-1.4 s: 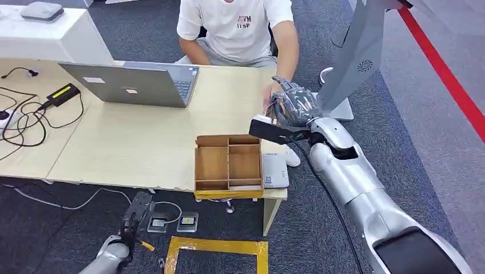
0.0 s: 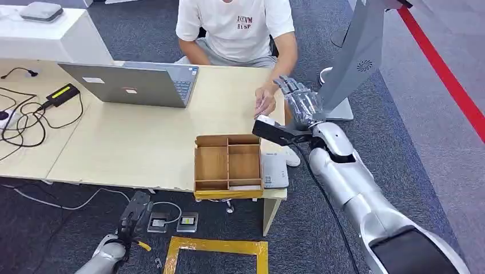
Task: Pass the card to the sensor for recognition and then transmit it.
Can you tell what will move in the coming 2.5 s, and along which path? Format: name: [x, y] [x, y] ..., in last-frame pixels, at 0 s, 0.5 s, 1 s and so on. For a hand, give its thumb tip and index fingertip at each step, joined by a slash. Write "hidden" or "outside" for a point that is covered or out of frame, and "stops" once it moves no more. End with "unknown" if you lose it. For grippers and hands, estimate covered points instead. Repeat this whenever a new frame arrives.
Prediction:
small white card: [264, 107] [273, 110] [273, 115] [267, 121] [262, 128] [258, 131]
wooden compartment box: [229, 167] [229, 167] [226, 164] [222, 160] [218, 157] [215, 153]
grey card reader: [275, 170] [275, 170] [274, 169] [273, 166] [271, 164] [269, 162]
left robot hand: [152, 204]/[145, 193] [145, 209]/[138, 199] [139, 215]/[132, 205] [135, 220]/[128, 212] [131, 226]/[123, 218] [129, 229]/[122, 222]
right robot hand: [286, 97]/[274, 79] [388, 58]/[389, 29] outside outside outside outside
human hand on the left: outside [242, 52]/[238, 60] [236, 66]/[231, 74] [226, 88]/[220, 97] [215, 111]/[209, 121] [210, 118]/[203, 128]
human hand on the right: [257, 106]/[255, 116] [270, 110]/[272, 121] [272, 115]/[277, 126] [268, 119]/[273, 133] [263, 124]/[270, 139] [260, 126]/[266, 142]

